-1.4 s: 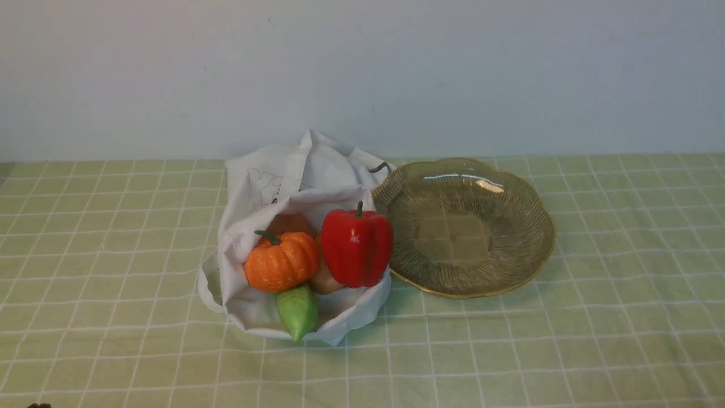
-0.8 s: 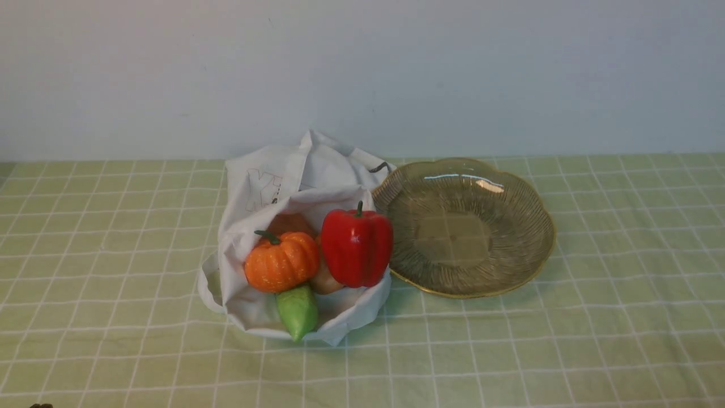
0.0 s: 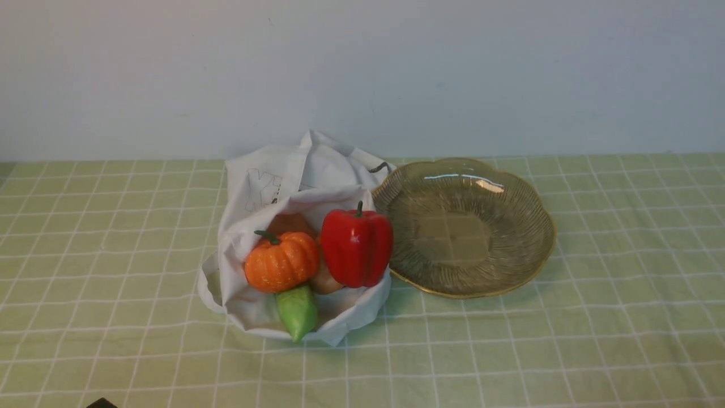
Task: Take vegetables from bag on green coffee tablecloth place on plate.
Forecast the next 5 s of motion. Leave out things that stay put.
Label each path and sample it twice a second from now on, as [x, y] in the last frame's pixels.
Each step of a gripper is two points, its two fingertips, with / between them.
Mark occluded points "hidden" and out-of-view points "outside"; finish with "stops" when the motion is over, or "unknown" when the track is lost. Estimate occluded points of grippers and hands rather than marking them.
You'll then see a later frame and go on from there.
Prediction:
red bell pepper: [357, 246] [357, 246] [357, 246] [357, 247] [357, 248] [357, 257] [357, 261] [357, 264] [356, 266] [366, 253] [399, 216]
robot's left gripper: [116, 407]/[116, 407] [100, 356]/[100, 356] [174, 325]/[178, 325] [303, 228]/[360, 234] [342, 204]/[397, 218] [349, 222]/[380, 230] [365, 208]/[366, 208] [362, 237]/[394, 242] [347, 235]/[403, 248] [346, 232]/[392, 243] [335, 184]/[378, 193]

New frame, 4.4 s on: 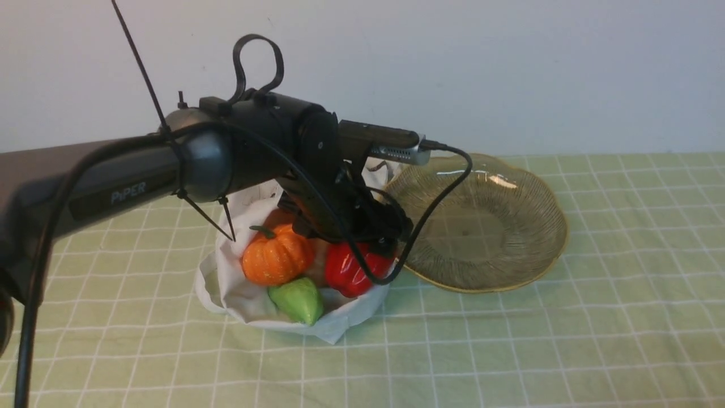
red bell pepper: [359, 261] [393, 224] [426, 187] [500, 208] [502, 207] [504, 198] stops
robot's left gripper: [350, 232]/[396, 243] [334, 200]/[376, 209] [418, 155]/[462, 156] [489, 176]/[531, 172] [483, 165]/[537, 166] [344, 51]/[344, 51] [187, 264]/[187, 264] [198, 377]/[198, 377] outside [71, 393]/[71, 393] outside

